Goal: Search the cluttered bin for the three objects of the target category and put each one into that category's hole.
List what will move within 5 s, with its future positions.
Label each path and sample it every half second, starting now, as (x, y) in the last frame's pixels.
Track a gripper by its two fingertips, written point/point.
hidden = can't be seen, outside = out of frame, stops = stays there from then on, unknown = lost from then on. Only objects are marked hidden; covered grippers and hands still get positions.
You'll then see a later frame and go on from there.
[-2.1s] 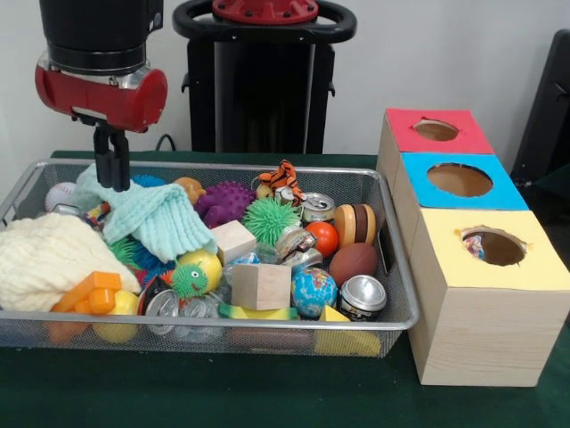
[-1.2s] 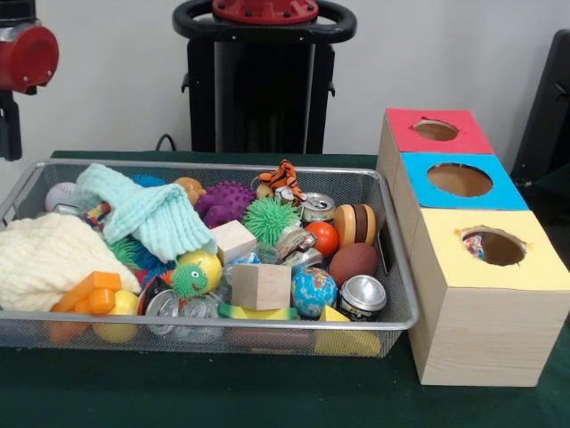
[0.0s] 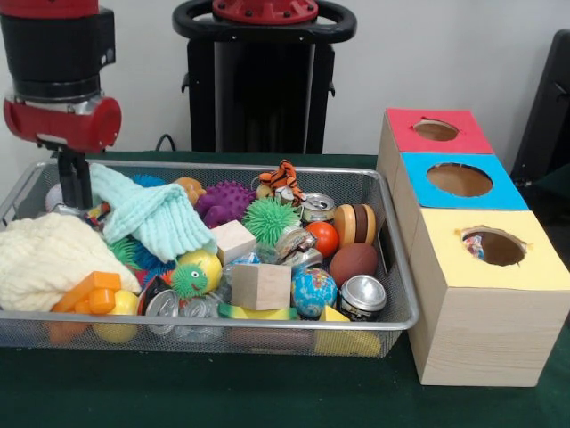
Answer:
colorful dotted wrapper: (96, 217) (96, 217) (96, 217) (96, 217) (96, 217) (96, 217) (96, 217) (97, 219) (98, 231) (99, 239) (103, 245)
mint knitted cloth: (147, 210) (147, 210) (147, 210) (147, 210) (147, 210) (147, 210) (147, 210) (147, 212) (150, 218) (152, 220) (159, 222)
green spiky ball: (119, 252) (119, 252) (119, 252) (119, 252) (119, 252) (119, 252) (119, 252) (119, 252) (119, 256) (121, 260) (122, 265)
gripper: (70, 201)/(70, 201) (103, 244)/(103, 244) (135, 262)/(135, 262) (142, 259)/(142, 259) (88, 221)/(88, 221) (62, 200)/(62, 200) (76, 192)/(76, 192) (95, 206)/(95, 206) (96, 230)/(96, 230) (97, 239)/(97, 239) (104, 247)/(104, 247)

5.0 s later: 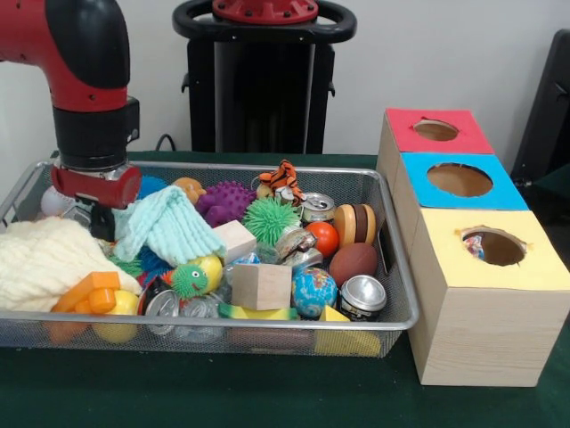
colorful dotted wrapper: (103, 245) (119, 251) (167, 256) (174, 259) (174, 257) (173, 253) (167, 255) (161, 255) (149, 248) (140, 239) (140, 240)
mint knitted cloth: (159, 222) (175, 224) (198, 223) (200, 224) (200, 223) (199, 221) (195, 221) (191, 220) (187, 216) (184, 213) (181, 213)
yellow ball: (200, 272) (205, 273) (222, 271) stops
gripper: (104, 247)/(104, 247) (125, 256)/(125, 256) (176, 257)/(176, 257) (186, 259)/(186, 259) (189, 258)/(189, 258) (185, 251)/(185, 251) (177, 250)/(173, 248) (171, 254)/(167, 253) (162, 247)/(156, 246) (143, 204)/(120, 197) (120, 189)/(95, 182)

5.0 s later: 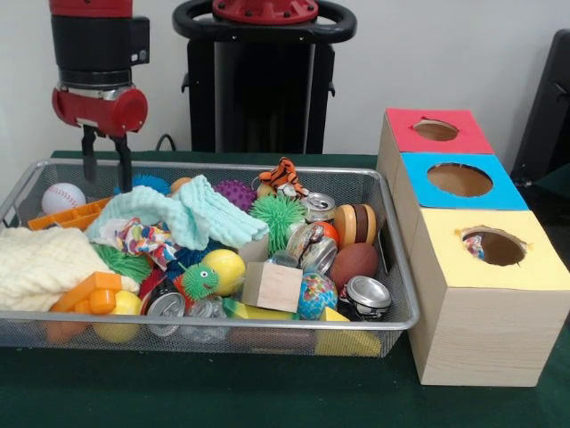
colorful dotted wrapper: (140, 240) (140, 241) (146, 244) (146, 251) (139, 257) (131, 264) (131, 268) (136, 270) (138, 269) (128, 250) (96, 197)
mint knitted cloth: (181, 213) (181, 214) (183, 217) (183, 220) (183, 221) (181, 221) (182, 223) (185, 227) (187, 227) (183, 223) (164, 209)
green spiky ball: (122, 260) (122, 260) (122, 261) (121, 264) (119, 267) hidden hidden (108, 261) (111, 259) (116, 260) (123, 260)
gripper: (120, 188)/(95, 182) (142, 203)/(117, 197) (169, 224)/(145, 219) (176, 244)/(151, 240) (164, 250)/(139, 246) (148, 251)/(122, 247) (153, 262)/(127, 258) (169, 287)/(144, 283) (157, 287)/(157, 287) (150, 277)/(150, 277) (114, 201)/(114, 201)

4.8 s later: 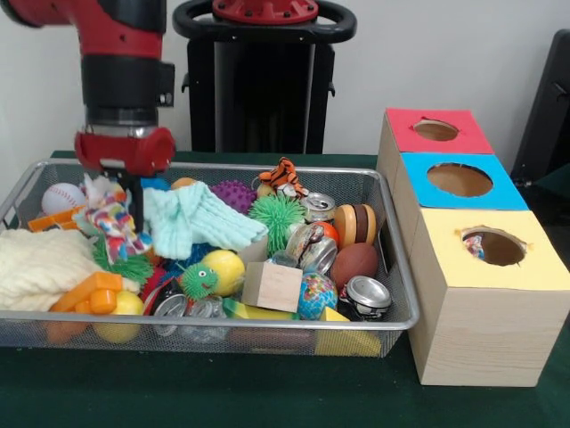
colorful dotted wrapper: (113, 220) (71, 163) (87, 148) (197, 149) (238, 153) (233, 201) (231, 218) stops
mint knitted cloth: (176, 218) (145, 196) (143, 195) (198, 190) (219, 189) (224, 198) stops
gripper: (130, 233)/(130, 233) (82, 170)/(82, 170) (100, 163)/(100, 163) (219, 162)/(219, 162) (256, 159)/(256, 159) (265, 165)/(238, 162) (250, 164)/(224, 161) (214, 170)/(190, 166) (193, 190)/(170, 186) (204, 204)/(181, 199) (206, 204)/(182, 200)

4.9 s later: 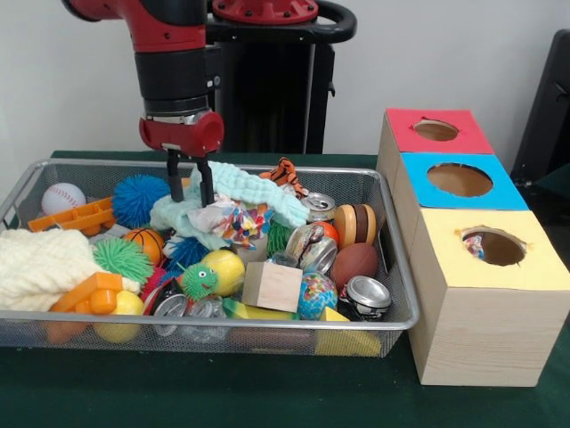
colorful dotted wrapper: (232, 221) (232, 222) (232, 221) (232, 222) (233, 222) (234, 226) (235, 230) (237, 230) (237, 230) (237, 231) (243, 235)
gripper: (205, 204)/(182, 200) (207, 204)/(183, 199) (218, 198)/(192, 194) (218, 199)/(192, 195) (225, 207)/(200, 203) (230, 209)/(204, 206) (217, 208)/(217, 208) (223, 208)/(223, 208) (236, 209)/(210, 206) (238, 210)/(212, 207) (250, 223)/(225, 219)

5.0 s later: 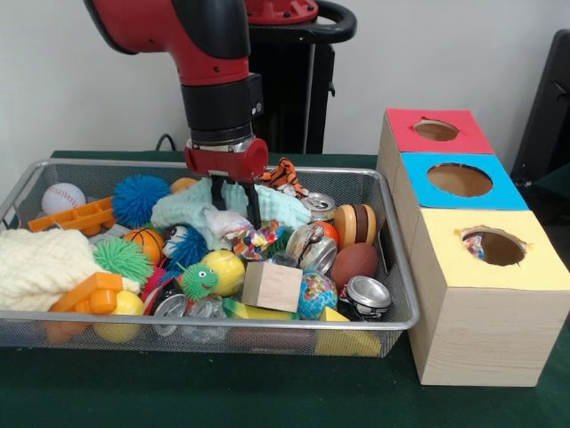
colorful dotted wrapper: (243, 235) (239, 237) (238, 237) (208, 205) (196, 187) (193, 200) (206, 226) (208, 232) (198, 239) (190, 243) (187, 241)
mint knitted cloth: (228, 210) (229, 212) (229, 212) (218, 201) (214, 194) (208, 202) (210, 212) (210, 214) stops
gripper: (250, 223)/(225, 219) (240, 228)/(234, 227) (236, 227)/(236, 227) (211, 194)/(211, 194) (196, 173)/(196, 173) (192, 184)/(186, 183) (203, 188)/(176, 184) (212, 191)/(185, 187) (205, 213)/(179, 209) (198, 244)/(174, 239) (199, 246)/(174, 242)

